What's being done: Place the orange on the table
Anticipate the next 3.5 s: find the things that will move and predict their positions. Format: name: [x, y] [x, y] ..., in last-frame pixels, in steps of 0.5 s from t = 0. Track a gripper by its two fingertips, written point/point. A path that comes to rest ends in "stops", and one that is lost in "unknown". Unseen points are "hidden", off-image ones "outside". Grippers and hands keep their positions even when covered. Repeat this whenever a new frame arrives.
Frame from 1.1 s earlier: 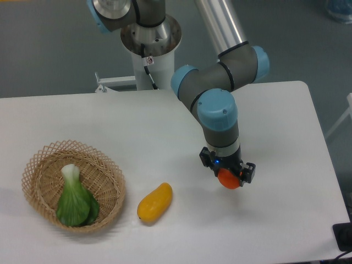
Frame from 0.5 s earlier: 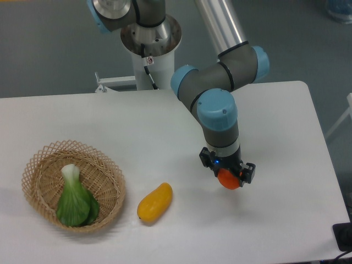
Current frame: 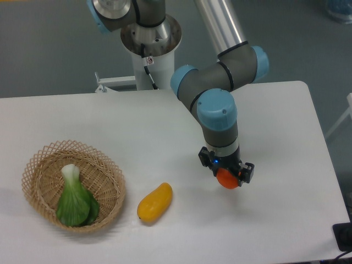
orange: [228, 177] [219, 172] [206, 170] [193, 176] [186, 186] [184, 190] [186, 188] [187, 186]
gripper: [240, 183]/[219, 175] [231, 176]/[212, 168] [215, 176]/[196, 167] [199, 178]/[181, 167] [199, 177]/[178, 164] [204, 178]/[179, 164] [215, 177]/[188, 165] [236, 176]/[206, 166]

